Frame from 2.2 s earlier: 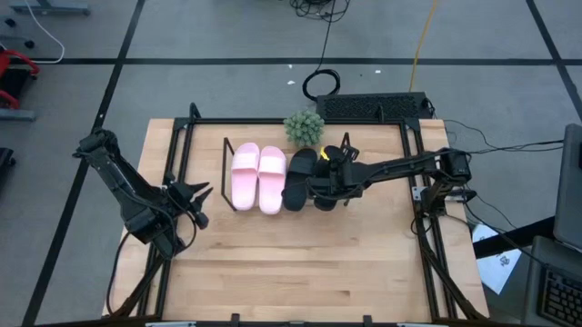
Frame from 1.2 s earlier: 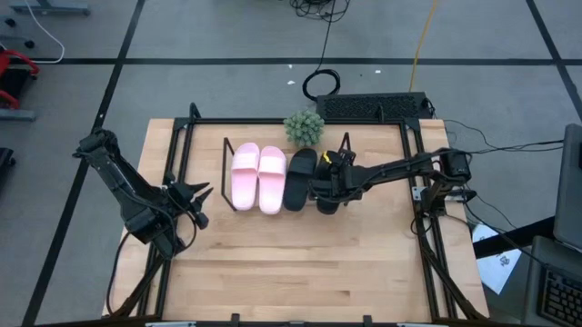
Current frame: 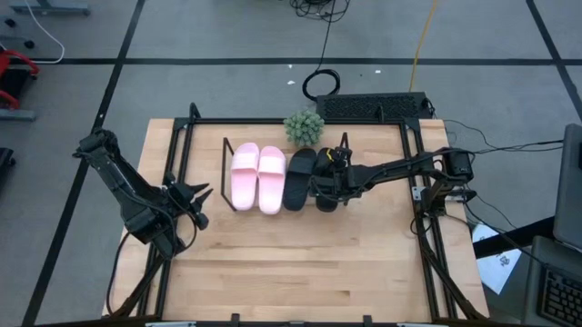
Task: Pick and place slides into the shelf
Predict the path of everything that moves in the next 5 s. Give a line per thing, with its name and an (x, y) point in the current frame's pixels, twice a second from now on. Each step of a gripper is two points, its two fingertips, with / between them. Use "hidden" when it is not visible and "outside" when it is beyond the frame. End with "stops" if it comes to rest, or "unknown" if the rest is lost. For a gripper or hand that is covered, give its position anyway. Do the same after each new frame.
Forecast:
robot's right gripper: (329, 168)/(331, 163) (327, 173)/(330, 166) (327, 175)/(329, 168) (327, 176)/(330, 168) (326, 177)/(329, 166) (324, 181)/(328, 171) (324, 185)/(328, 174) (310, 191)/(314, 179) (306, 187)/(310, 176) stops

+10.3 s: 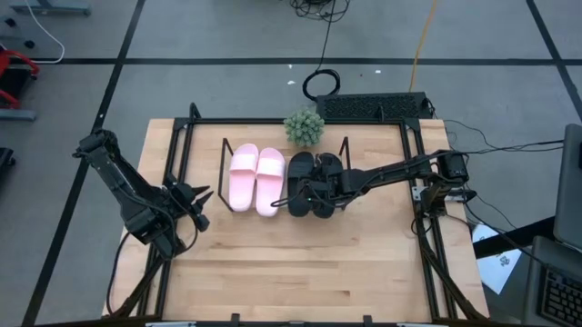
robot's left gripper: (210, 186)/(214, 191) (210, 186)/(214, 191) (207, 184)/(210, 190) (190, 198)/(190, 205) (184, 184)/(183, 191) (186, 157)/(184, 163) (185, 167)/(183, 173) (169, 137)/(168, 141) (168, 173)/(166, 178) (201, 196)/(198, 201) (214, 201)/(211, 206)
robot's right gripper: (310, 177)/(311, 172) (307, 182)/(309, 173) (313, 196)/(315, 186) (350, 201)/(351, 189) (368, 191)/(368, 180) (357, 163)/(357, 152) (374, 160)/(373, 150) (388, 171)/(386, 162) (391, 181)/(388, 172) (379, 189)/(375, 181) (370, 185)/(368, 177)

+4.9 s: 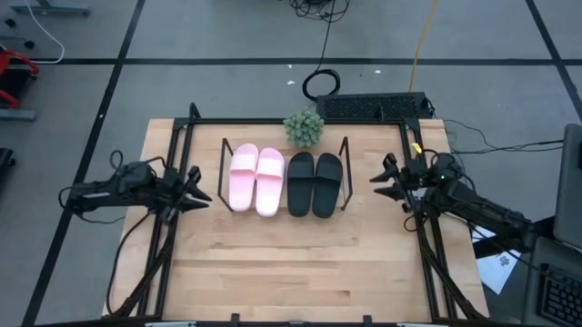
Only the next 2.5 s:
robot's left gripper: (212, 201)/(209, 206) (219, 204)/(217, 209) (219, 209)/(217, 214) (221, 217)/(219, 222) stops
robot's right gripper: (375, 191)/(371, 183) (370, 190)/(367, 182) (364, 190)/(363, 181) stops

